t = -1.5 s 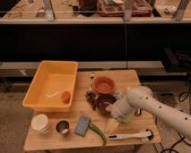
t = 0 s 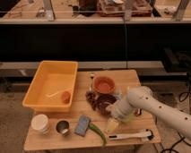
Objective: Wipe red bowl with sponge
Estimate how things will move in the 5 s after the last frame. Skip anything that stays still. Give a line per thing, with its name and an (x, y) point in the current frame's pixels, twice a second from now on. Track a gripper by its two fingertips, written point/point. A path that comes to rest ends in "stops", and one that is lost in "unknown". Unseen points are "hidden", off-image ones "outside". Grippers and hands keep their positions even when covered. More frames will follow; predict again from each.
robot's right gripper: (105, 129)/(105, 109) (105, 129)/(105, 109) (98, 131)/(100, 109) (91, 136)/(93, 113) (84, 140)/(88, 117) (82, 140)/(85, 117) (82, 137)/(87, 115) (82, 135)/(88, 114) (81, 133)/(87, 113) (80, 133)/(87, 113) (81, 129)/(84, 117)

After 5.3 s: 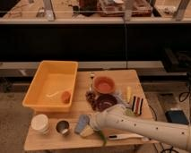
blue sponge: (82, 124) (88, 120) (106, 113) (120, 104) (120, 90) (117, 85) (113, 80) (109, 80) (106, 81) (103, 81) (101, 81)
robot's right gripper: (82, 126)/(84, 119) (89, 120)/(91, 113) (107, 114)/(109, 107) (122, 105)/(125, 99) (121, 87)/(122, 86) (114, 79)/(115, 78) (114, 79)/(115, 78) (110, 79)/(110, 78) (108, 80)/(109, 80) (105, 80)/(106, 80) (102, 79)/(102, 79)

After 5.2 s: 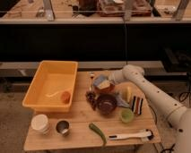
blue sponge: (100, 81) (105, 83) (108, 83) (105, 79) (100, 82) (106, 84) (111, 83) (106, 82) (101, 83) (101, 84) (106, 82)
red bowl: (104, 85) (104, 85) (104, 85) (104, 85) (104, 85) (103, 85) (104, 85) (103, 86) (102, 87) stops
robot's right gripper: (102, 80)/(103, 79) (107, 82)/(107, 82) (111, 81)/(111, 81) (106, 78)/(107, 77) (101, 80)/(101, 80) (108, 83)/(108, 82) (113, 81)/(114, 80) (106, 79)/(106, 78) (100, 81)/(100, 80) (104, 83)/(105, 82) (111, 82)/(111, 81)

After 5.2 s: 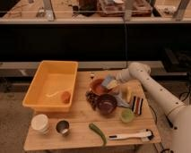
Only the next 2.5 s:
blue sponge: (108, 81) (98, 84) (100, 87) (106, 86) (104, 84) (99, 84)
robot's right gripper: (110, 80)/(110, 79) (100, 82)/(101, 81) (101, 86)/(101, 85) (108, 84)/(108, 84) (106, 79)/(107, 79) (99, 81)/(99, 80)

